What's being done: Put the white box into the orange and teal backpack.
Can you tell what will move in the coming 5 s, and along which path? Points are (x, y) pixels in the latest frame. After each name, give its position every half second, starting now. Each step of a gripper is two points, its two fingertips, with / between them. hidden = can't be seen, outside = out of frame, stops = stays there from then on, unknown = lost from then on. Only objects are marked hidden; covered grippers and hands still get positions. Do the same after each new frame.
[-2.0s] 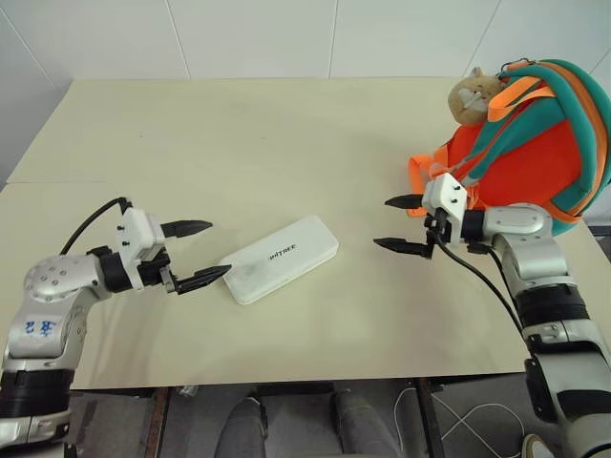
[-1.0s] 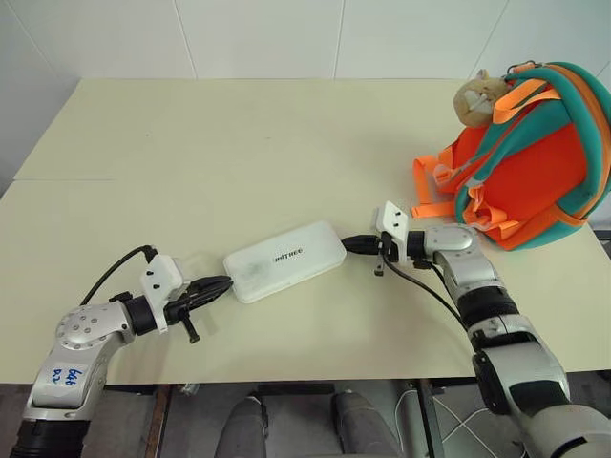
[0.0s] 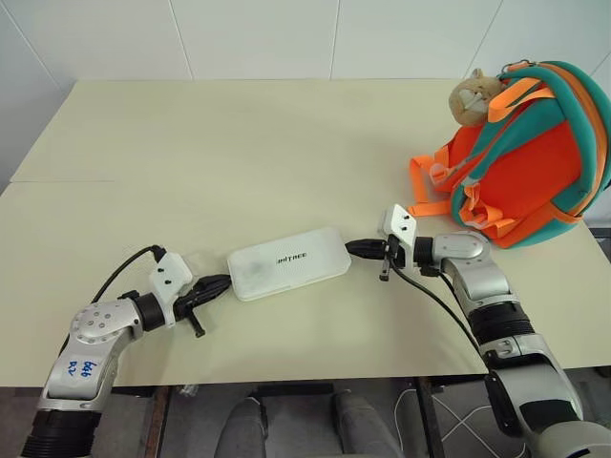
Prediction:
white box: (289, 263) (303, 269) (317, 275) (320, 278) (320, 279) (320, 279) (320, 279) (319, 280) (317, 282) (315, 283) (297, 238)
orange and teal backpack: (531, 158) (531, 158) (531, 158) (531, 158) (531, 158) (535, 163) (537, 164) (539, 166) (542, 170) stops
tan plush hamster keychain: (480, 100) (480, 100) (480, 100) (487, 103) (489, 104) (489, 104) (489, 104) (494, 106) (503, 109) stops
left gripper: (230, 277)/(232, 281) (241, 277)/(243, 281) (252, 277)/(254, 282) (255, 277)/(257, 282) (236, 279)/(242, 291) (234, 271)/(247, 286) (249, 277)/(262, 290) (265, 281)/(277, 292) (275, 283)/(288, 291) (285, 284)/(298, 291) (276, 248)/(287, 249)
right gripper: (345, 244)/(346, 249) (361, 255)/(362, 260) (377, 268)/(377, 272) (381, 276)/(381, 281) (408, 276)/(403, 285) (411, 261)/(400, 292) (395, 265)/(384, 299) (381, 271)/(370, 305) (380, 275)/(369, 310) (380, 279)/(368, 315) (491, 227)/(448, 248)

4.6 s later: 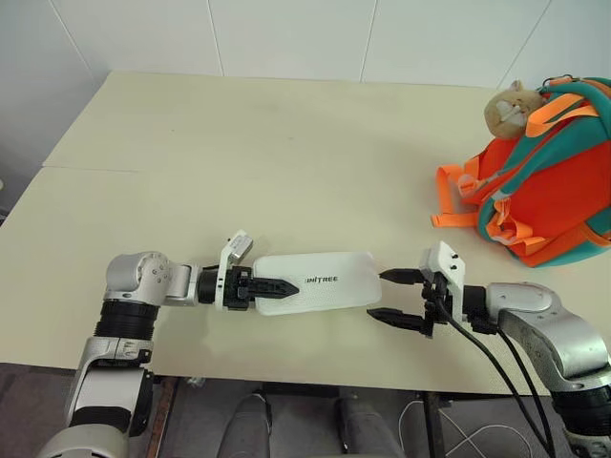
white box: (317, 283) (292, 227) (283, 224) (258, 221) (239, 217) (217, 212) (190, 216) (204, 197) (267, 172) hidden hidden
orange and teal backpack: (545, 174) (542, 172) (539, 163) (508, 151) (475, 147) (397, 158) (361, 191) (364, 193) (366, 187) (368, 189) (349, 197)
tan plush hamster keychain: (512, 112) (506, 111) (507, 100) (464, 99) (413, 106) (320, 151) (299, 206) (296, 207) (287, 198) (286, 198) (262, 220)
left gripper: (287, 283)/(300, 290) (273, 239)/(284, 239) (264, 238)/(274, 237) (244, 237)/(252, 235) (227, 234)/(235, 231) (209, 232)/(215, 229) (182, 242)/(189, 238) (190, 227)/(196, 228) (250, 189)/(253, 203) (340, 178)/(338, 192) (316, 165)/(312, 209)
right gripper: (379, 275)/(367, 311) (519, 216)/(469, 232) (485, 176)/(454, 172) (438, 167)/(423, 161) (393, 163)/(385, 157) (344, 202)/(339, 197) (353, 246)/(351, 251) (343, 248)/(341, 254) (338, 243)/(335, 249) (331, 243)/(328, 249) (328, 247)/(327, 252)

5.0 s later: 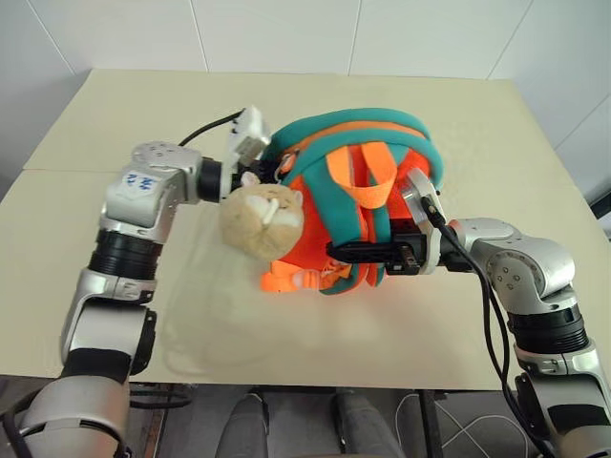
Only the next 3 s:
tan plush hamster keychain: (262, 220) (272, 210) (289, 205) (299, 188) (255, 186) (237, 218) (264, 255)
left gripper: (316, 165)/(312, 209) (245, 191)/(251, 238) (271, 181)/(281, 240) (279, 171)/(296, 216) (230, 177)/(245, 198) (217, 214)/(228, 230) (244, 255)/(254, 271)
right gripper: (328, 247)/(327, 252) (331, 243)/(329, 248) (331, 239)/(329, 244) (328, 235)/(326, 239) (328, 238)/(325, 243) (331, 243)/(328, 248) (335, 243)/(332, 248)

